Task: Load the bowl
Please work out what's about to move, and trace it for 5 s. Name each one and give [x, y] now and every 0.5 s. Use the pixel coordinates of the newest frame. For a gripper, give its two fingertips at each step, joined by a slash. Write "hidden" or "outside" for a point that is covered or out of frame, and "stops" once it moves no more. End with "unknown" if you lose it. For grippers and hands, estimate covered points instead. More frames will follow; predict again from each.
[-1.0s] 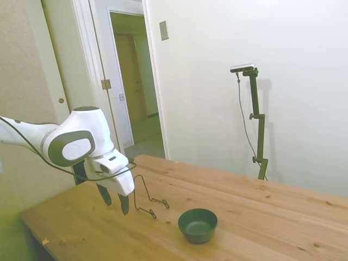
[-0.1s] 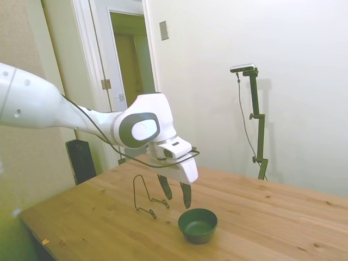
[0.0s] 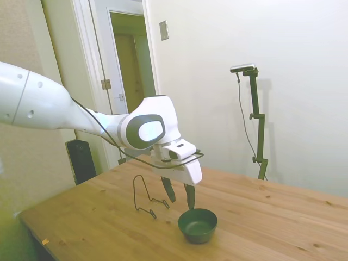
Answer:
dark green bowl: [198, 226] [198, 226] [198, 226] [198, 226] [198, 226] [197, 225] [195, 224] [179, 209] [142, 178] [140, 170] [145, 172]
gripper: [191, 207]/[174, 200] [197, 213]/[179, 207] [193, 214]/[177, 209] [197, 222]/[180, 216] [197, 219]/[181, 213] [191, 218]/[182, 215] [183, 211]/[182, 211] [171, 200]/[171, 200] [131, 164]/[131, 164] [130, 156]/[130, 156] [138, 158]/[138, 158]

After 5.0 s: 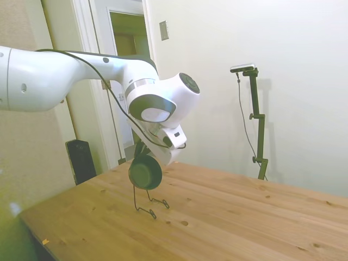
dark green bowl: [145, 172] [143, 179] [143, 183] [144, 186] [146, 190] [146, 190] [146, 187] [146, 187] [147, 193] stops
gripper: [138, 158]/[138, 158] [137, 166]/[137, 166] [142, 170]/[142, 170] [139, 172]/[139, 172] [141, 176]/[141, 176] [146, 179]/[146, 179] [146, 170]/[146, 170] [141, 171]/[141, 171] [144, 179]/[144, 179] stops

